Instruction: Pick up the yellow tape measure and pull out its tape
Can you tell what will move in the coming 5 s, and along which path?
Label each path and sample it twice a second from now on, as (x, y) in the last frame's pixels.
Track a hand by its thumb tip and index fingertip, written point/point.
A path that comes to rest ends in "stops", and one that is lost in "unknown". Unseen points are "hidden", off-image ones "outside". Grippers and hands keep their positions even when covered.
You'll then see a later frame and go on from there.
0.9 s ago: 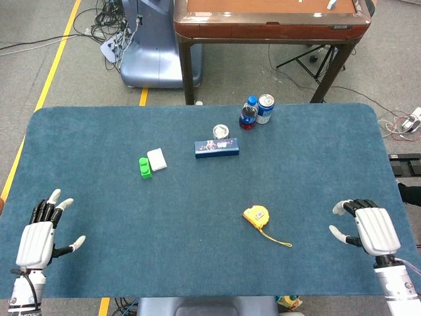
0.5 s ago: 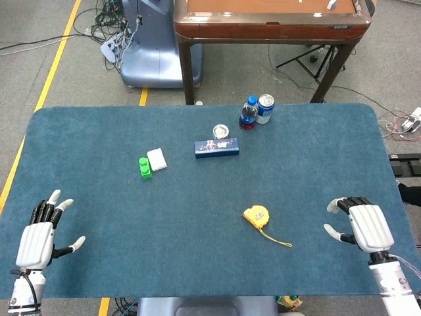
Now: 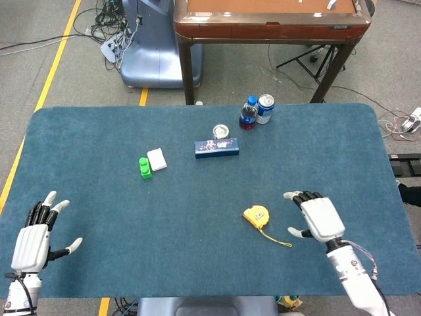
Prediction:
yellow tape measure: (257, 216) (257, 216) (256, 215) (257, 213) (258, 213) (259, 213) (258, 213) (241, 201) (217, 190) (195, 186) (184, 186)
left robot hand: (82, 239)/(68, 201) (79, 239)/(66, 201) (79, 240)/(66, 203) (80, 240)/(66, 204) (81, 241)/(68, 204) (81, 241)/(68, 204) (82, 240)/(69, 204) (98, 225)/(86, 185) (122, 208)/(110, 165) (148, 199)/(135, 157) (160, 198)/(147, 157)
right robot hand: (289, 229)/(284, 196) (255, 228)/(245, 190) (255, 227)/(246, 190) (259, 224)/(251, 190) (262, 224)/(254, 193) (261, 224)/(254, 196) (261, 223)/(255, 198) (244, 212)/(239, 186) (220, 202)/(216, 175) (197, 199)/(195, 171) (186, 198)/(185, 171)

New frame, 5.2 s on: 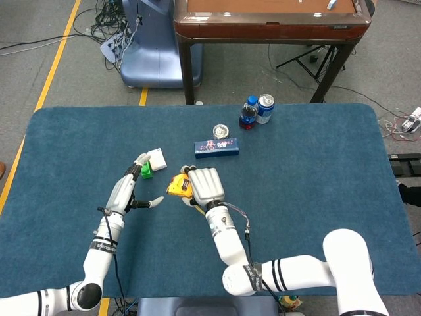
yellow tape measure: (180, 186) (176, 186) (176, 187) (177, 187) (178, 186) (179, 187) (180, 186) (181, 185) (185, 185) (193, 187) (217, 192)
left robot hand: (163, 197)/(150, 157) (169, 196)/(157, 157) (168, 195)/(155, 156) (167, 194)/(155, 155) (163, 191)/(151, 155) (159, 188)/(147, 153) (152, 183)/(149, 166) (150, 182)/(150, 177) (144, 182)/(145, 179) (134, 181)/(135, 178) (120, 181)/(123, 179)
right robot hand: (183, 198)/(182, 171) (178, 198)/(177, 171) (179, 199)/(178, 172) (179, 199)/(178, 172) (180, 198)/(180, 171) (181, 199)/(180, 172) (181, 197)/(181, 171) (182, 196)/(182, 171) (186, 197)/(186, 171) (195, 199)/(195, 172) (220, 204)/(218, 178)

